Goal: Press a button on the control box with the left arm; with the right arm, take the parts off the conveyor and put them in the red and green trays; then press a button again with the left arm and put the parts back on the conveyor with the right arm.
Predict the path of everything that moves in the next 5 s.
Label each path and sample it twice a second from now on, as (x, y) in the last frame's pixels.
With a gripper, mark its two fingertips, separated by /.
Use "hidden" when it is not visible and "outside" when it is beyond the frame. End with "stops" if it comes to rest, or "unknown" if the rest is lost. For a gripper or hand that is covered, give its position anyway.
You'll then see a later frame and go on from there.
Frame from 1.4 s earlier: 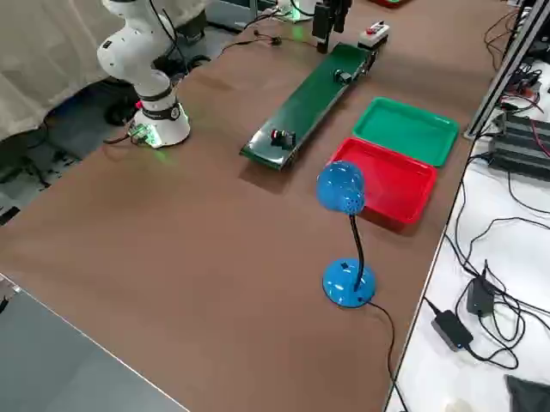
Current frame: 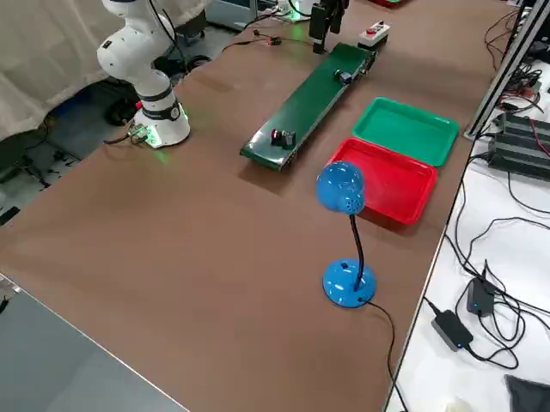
robot's left gripper: outside outside outside (382, 12)/(382, 12) (378, 19)/(378, 19) (375, 24)/(375, 23) (375, 25)/(375, 25) (375, 28)/(375, 28) (376, 26)/(376, 26) outside outside

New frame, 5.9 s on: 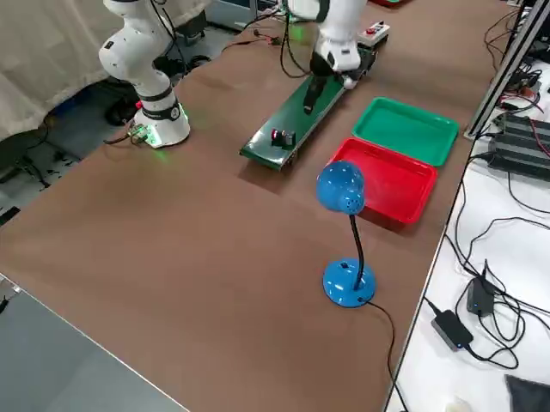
red-capped push-button part: (283, 138) (283, 138) (283, 138) (283, 138) (283, 138) (283, 138) (306, 131) (330, 136) (346, 160) (355, 174) (356, 175)
robot's right gripper: (307, 113)/(317, 96) (292, 138)/(301, 121) (288, 144)/(297, 127) (288, 145)/(296, 130) (288, 144)/(294, 133) (289, 143)/(292, 137) (301, 138)/(304, 132) (347, 143)/(350, 136) (358, 174)/(361, 167) (360, 178)/(363, 172) (360, 181)/(365, 168)

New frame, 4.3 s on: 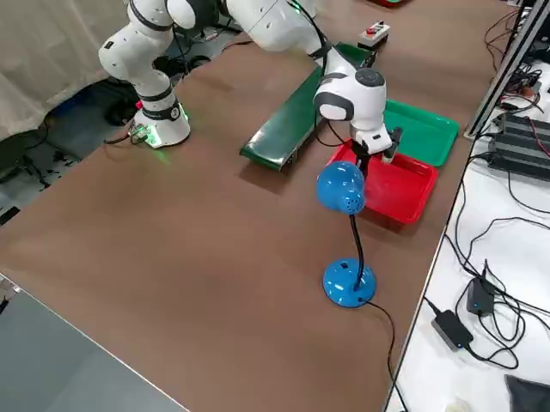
robot's right gripper: (361, 178)/(363, 171) (360, 179)/(363, 171) (365, 180)/(372, 161) (361, 126)/(369, 109) (340, 74)/(355, 63) (328, 73)/(347, 65) (324, 61)/(344, 53) (332, 72)/(353, 65) (338, 80)/(358, 73) (334, 78)/(353, 70) (336, 80)/(349, 75)

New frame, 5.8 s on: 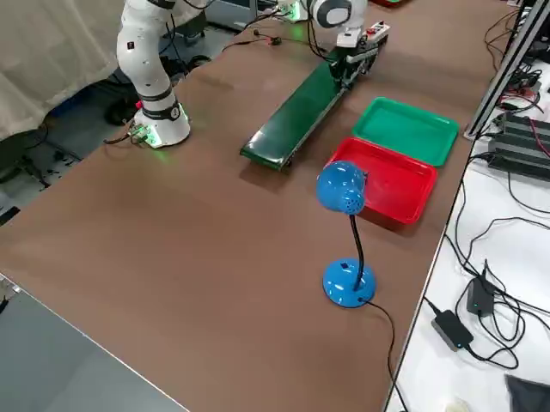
green-capped push-button part: (345, 76) (363, 94) (381, 111) (388, 122) (388, 127) (388, 133) stops
robot's right gripper: (340, 85)/(347, 82) (363, 98)/(370, 93) (381, 119)/(388, 113) (385, 132)/(391, 126) (383, 136)/(392, 126) (389, 138)/(402, 124) (390, 115)/(405, 101) (372, 81)/(390, 64) (323, 28)/(344, 13) (307, 16)/(331, 1) (303, 28)/(327, 12)

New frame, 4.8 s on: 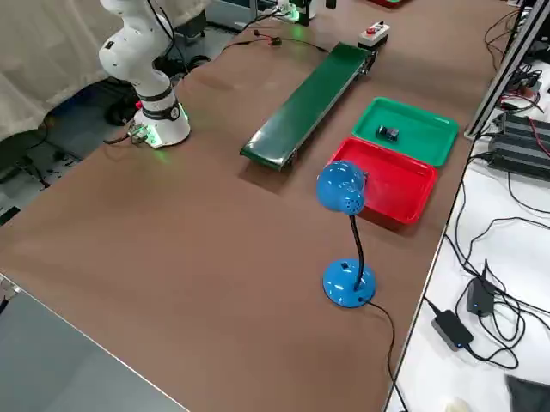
robot's left gripper: outside outside (389, 3)/(389, 3) (381, 14)/(381, 14) (379, 22)/(380, 22) (378, 24)/(378, 24) (378, 25)/(378, 25) (389, 9)/(390, 8) outside outside outside
robot's right gripper: (305, 24)/(329, 9) (296, 28)/(322, 11) (296, 28)/(322, 12) (296, 29)/(321, 12) (296, 30)/(320, 12) (296, 30)/(320, 12) (296, 30)/(320, 12) (296, 30)/(319, 12) (296, 31)/(319, 13) (328, 61)/(344, 43) (357, 126)/(369, 108)

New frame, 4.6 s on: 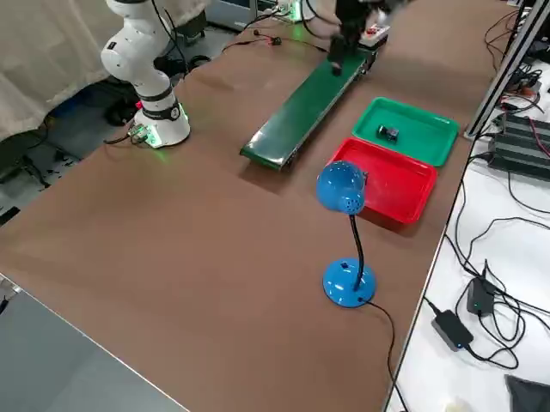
red-capped push-button part: (356, 175) (356, 175) (356, 175) (356, 175) (356, 175) (354, 166) (350, 150) (347, 135) (324, 128) (295, 129) (289, 137)
robot's right gripper: (337, 75)/(351, 57) (360, 136)/(372, 118) (366, 165)/(375, 148) (361, 182)/(370, 164) (357, 181)/(366, 164) (357, 183)/(363, 171) (356, 179)/(359, 173) (356, 152)/(359, 146) (322, 128)/(325, 122) (298, 141)/(301, 134) (290, 147)/(293, 141)

